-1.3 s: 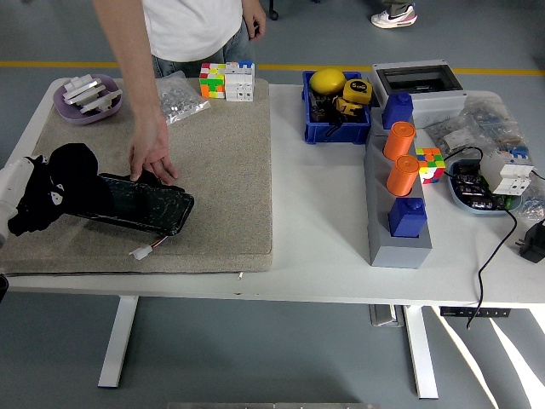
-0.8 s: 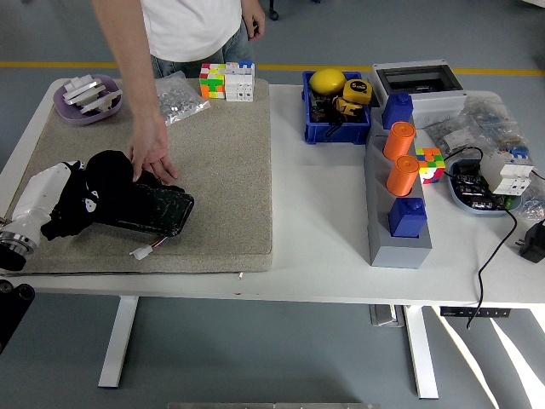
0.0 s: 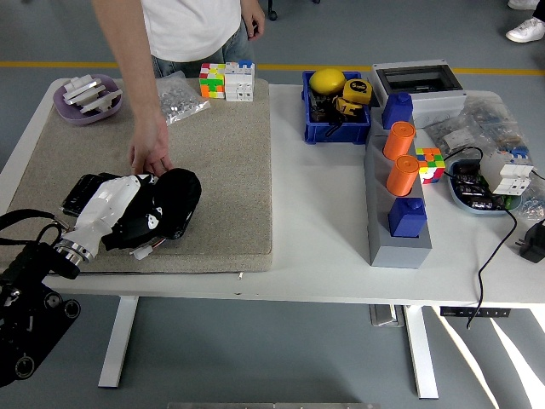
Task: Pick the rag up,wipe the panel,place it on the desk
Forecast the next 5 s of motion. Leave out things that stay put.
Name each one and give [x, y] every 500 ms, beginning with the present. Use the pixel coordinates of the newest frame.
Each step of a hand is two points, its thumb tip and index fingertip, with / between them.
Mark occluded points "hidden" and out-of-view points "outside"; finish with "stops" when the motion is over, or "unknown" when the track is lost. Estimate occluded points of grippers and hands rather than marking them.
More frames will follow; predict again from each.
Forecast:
black rag: [155, 210] [165, 212] [144, 207] [114, 201] [80, 195] [51, 192] [30, 192] [28, 202] [29, 208] stops
white and black robot hand: [161, 182]/[174, 198] [171, 185]/[183, 201] [148, 180]/[161, 194] [113, 175]/[128, 187] [79, 171]/[94, 181] [49, 168]/[64, 178] [26, 169]/[42, 178] [24, 177]/[39, 188] [26, 181]/[38, 193] [23, 175]/[26, 192] [15, 174]/[19, 182]
human hand on the right: [250, 36]/[255, 39] [250, 36]/[255, 39] [250, 36]/[254, 40] [249, 37]/[254, 40] [250, 37]/[255, 40] [250, 36]/[255, 39] [250, 32]/[255, 35] [231, 37]/[239, 43] [93, 37]/[93, 42] outside outside

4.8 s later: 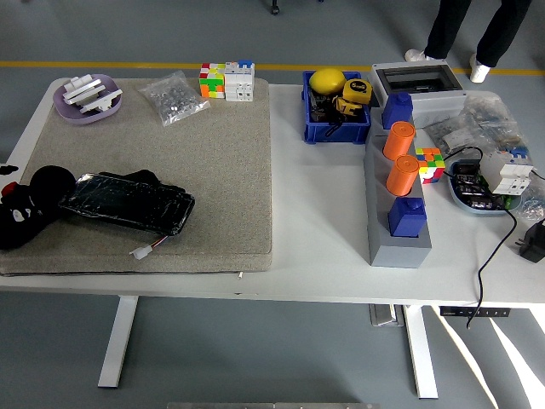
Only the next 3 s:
white and black robot hand: [18, 169]/[15, 191] [10, 182]/[24, 170] [1, 168]/[9, 149] [0, 173]/[8, 154] [0, 171]/[6, 153] [0, 171]/[7, 153] [2, 175]/[14, 151]

